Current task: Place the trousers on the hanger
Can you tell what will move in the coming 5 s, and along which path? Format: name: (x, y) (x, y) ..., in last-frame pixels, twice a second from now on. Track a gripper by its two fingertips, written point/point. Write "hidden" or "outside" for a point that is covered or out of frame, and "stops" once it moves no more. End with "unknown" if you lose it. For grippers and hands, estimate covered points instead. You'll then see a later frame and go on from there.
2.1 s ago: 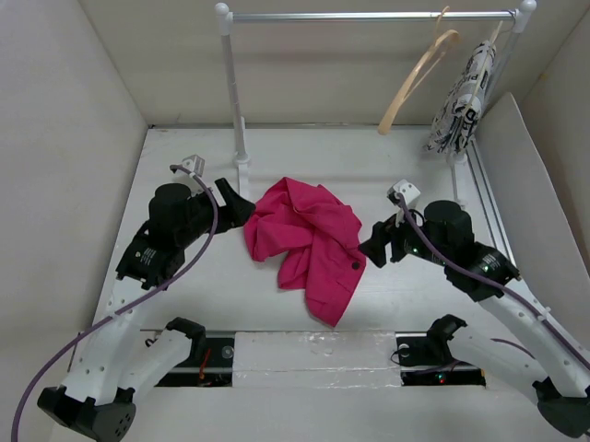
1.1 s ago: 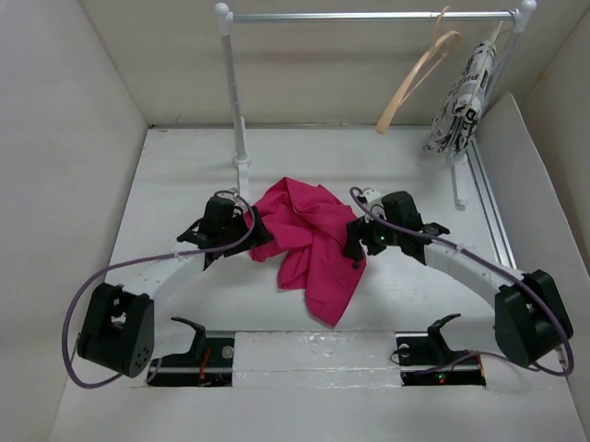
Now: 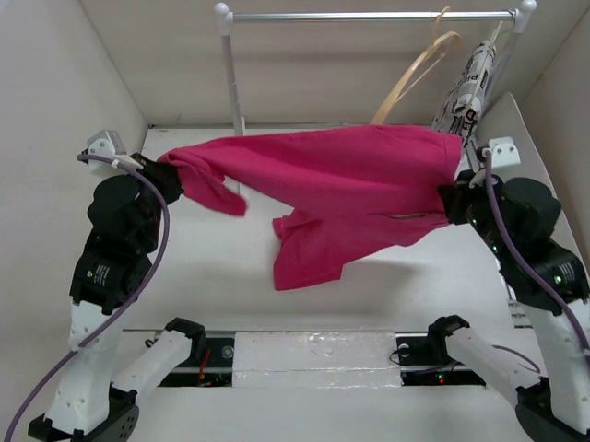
pink trousers: (332, 191) (334, 214) (363, 228) (382, 227) (380, 226) (378, 225) (364, 223) (337, 227) (323, 232) stops
robot's left gripper: (170, 162)/(174, 160) (165, 169)/(169, 168) (210, 166)/(244, 157) (266, 249)/(295, 247) (297, 234)/(311, 230) (312, 217)/(314, 216) (256, 195)/(258, 194) (137, 213)/(139, 211) (102, 244)/(122, 212) (214, 215)/(232, 197) (228, 203)/(240, 189)
robot's right gripper: (445, 184)/(445, 184) (432, 208)/(433, 208) (464, 204)/(476, 208) (383, 232)/(387, 232) (351, 284)/(362, 279) (353, 278)/(367, 274) (376, 273)/(389, 274) (390, 267)/(403, 270) (400, 265)/(411, 267) (393, 261)/(402, 261) (381, 261)/(392, 260)

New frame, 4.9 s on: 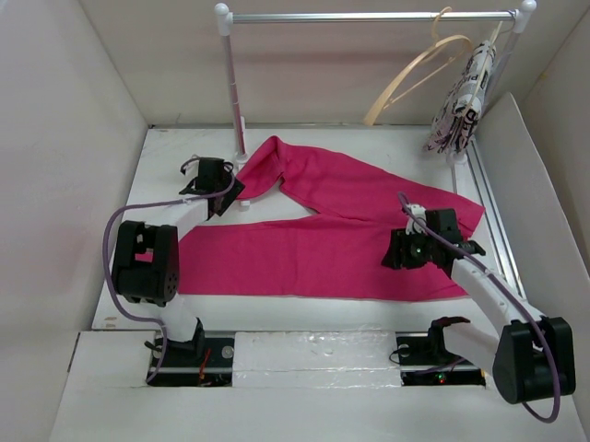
pink trousers: (323, 232) (323, 231) (297, 230) (299, 228) (299, 229) (299, 229) (299, 229) (299, 229) (299, 229) (299, 229) (304, 229)
robot's left gripper: (228, 202)/(241, 188) (228, 184)/(230, 182) (148, 159)/(148, 157) (148, 139)/(153, 133) (216, 178)/(235, 167) (253, 119)/(259, 101) (273, 129)/(277, 104) (273, 122)/(274, 99) (191, 199)/(210, 178) (172, 227)/(188, 206) (172, 212)/(182, 198)
robot's right gripper: (382, 262)/(393, 261) (378, 262)/(389, 260) (379, 260)/(391, 259) (384, 244)/(397, 244) (416, 216)/(423, 219) (406, 217)/(423, 222) (419, 225)/(437, 231) (437, 218)/(456, 227) (451, 204)/(470, 214) (445, 206)/(448, 207) (456, 192)/(457, 193)

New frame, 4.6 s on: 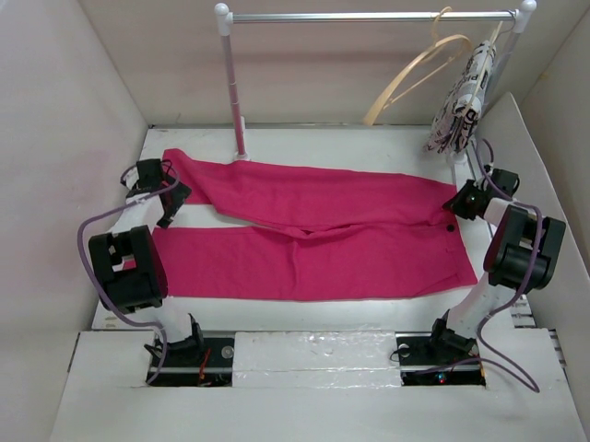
pink trousers: (299, 229) (306, 228) (313, 227) (313, 227) (313, 224) (312, 218) (312, 218) (312, 218) (316, 218) (317, 218) (319, 205)
robot's left gripper: (170, 218)/(185, 196) (172, 211)/(180, 200) (168, 214)/(180, 199) (176, 252)/(185, 239) (187, 234)/(188, 232) (158, 221)/(165, 210) (144, 274)/(152, 253) (152, 257)/(153, 255) (151, 226)/(152, 224) (155, 216)/(155, 214) (145, 212)/(146, 210)
robot's right gripper: (445, 206)/(446, 206) (462, 188)/(463, 188) (457, 182)/(472, 193) (353, 225)/(353, 225) (349, 244)/(349, 244) (357, 249)/(359, 248) (360, 265)/(362, 264) (380, 262)/(395, 261) (434, 265)/(447, 275) (450, 273)/(458, 285) (473, 243)/(473, 243)

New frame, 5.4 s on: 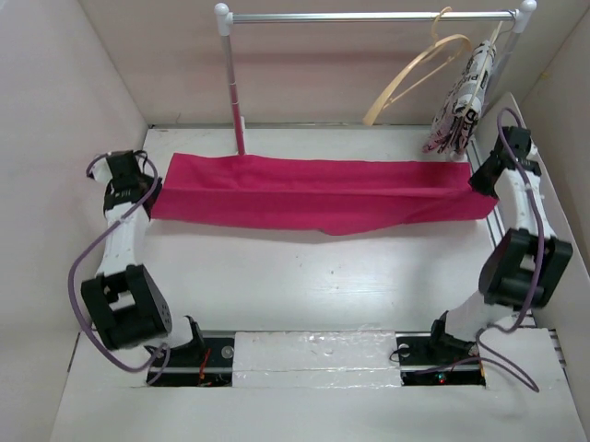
pink trousers: (321, 192) (312, 190) (312, 190) (312, 190) (310, 188) (317, 201) (343, 227) stops
robot's left gripper: (153, 189)/(154, 186) (153, 157)/(165, 142) (156, 212)/(171, 194) (178, 211)/(191, 197) (175, 197)/(187, 184) (178, 176)/(193, 162) (176, 201)/(190, 187) (189, 184)/(199, 176) (189, 182)/(197, 175) (192, 182)/(193, 180) (185, 160)/(187, 159)
robot's right gripper: (480, 190)/(480, 190) (470, 150)/(489, 163) (434, 212)/(435, 213) (416, 216)/(430, 226) (420, 208)/(420, 208) (436, 232)/(436, 232) (452, 241)/(466, 251) (407, 249)/(413, 249) (388, 267)/(395, 267) (386, 267)/(393, 266) (384, 261)/(391, 260)

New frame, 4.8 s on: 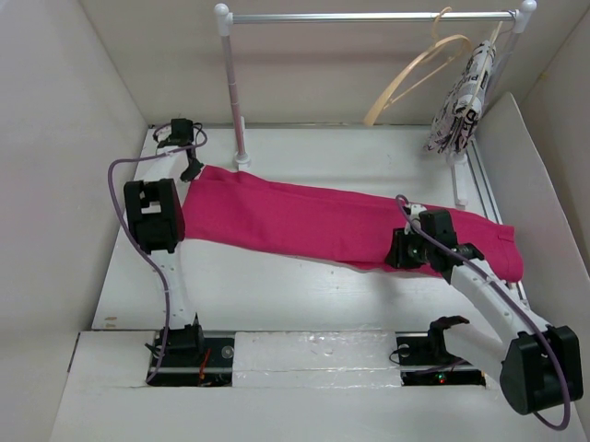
pink trousers: (343, 227) (337, 218) (345, 222) (330, 218) (335, 217) (338, 219) (340, 220) (338, 221) (323, 227) (311, 232) (319, 232)
robot's left gripper: (190, 179)/(192, 177) (184, 136)/(186, 134) (190, 157)/(192, 156) (163, 143)/(165, 141) (174, 140)/(176, 139) (162, 190)/(177, 180) (173, 218)/(183, 208) (180, 209)/(181, 207) (139, 236)/(141, 234) (147, 239)/(149, 237) (146, 244)/(148, 242)
robot's right gripper: (385, 260)/(392, 260) (383, 258)/(390, 257) (386, 249)/(393, 248) (382, 251)/(389, 250) (379, 245)/(386, 243) (376, 241)/(385, 239) (372, 243)/(383, 240) (385, 244)/(398, 242) (406, 257)/(424, 261) (457, 260)/(469, 275) (481, 258)/(481, 258)

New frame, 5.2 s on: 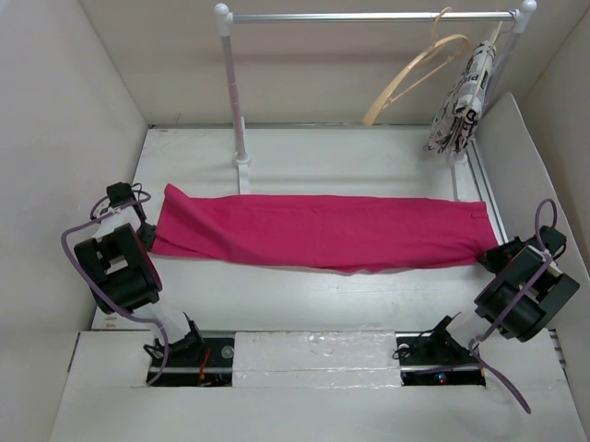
pink trousers: (322, 232) (319, 231) (319, 231) (319, 231) (319, 231) (319, 231) (318, 232) (318, 232) (321, 232) (332, 232) (361, 247)
robot's left gripper: (146, 250)/(147, 247) (128, 250)/(137, 234) (162, 238)/(167, 231) (160, 243)/(165, 235) (162, 238)/(163, 236) (145, 242)/(147, 240) (141, 245)/(151, 227) (306, 229)/(308, 228) (310, 246)/(312, 246) (326, 253)/(328, 253) (371, 283)/(374, 283)
robot's right gripper: (481, 259)/(481, 259) (474, 235)/(484, 251) (425, 232)/(425, 232) (406, 250)/(412, 252) (403, 258)/(408, 259) (401, 260)/(406, 262) (407, 238)/(423, 243) (469, 244)/(482, 265) (477, 252)/(477, 252) (486, 192)/(486, 192) (425, 172)/(425, 172)

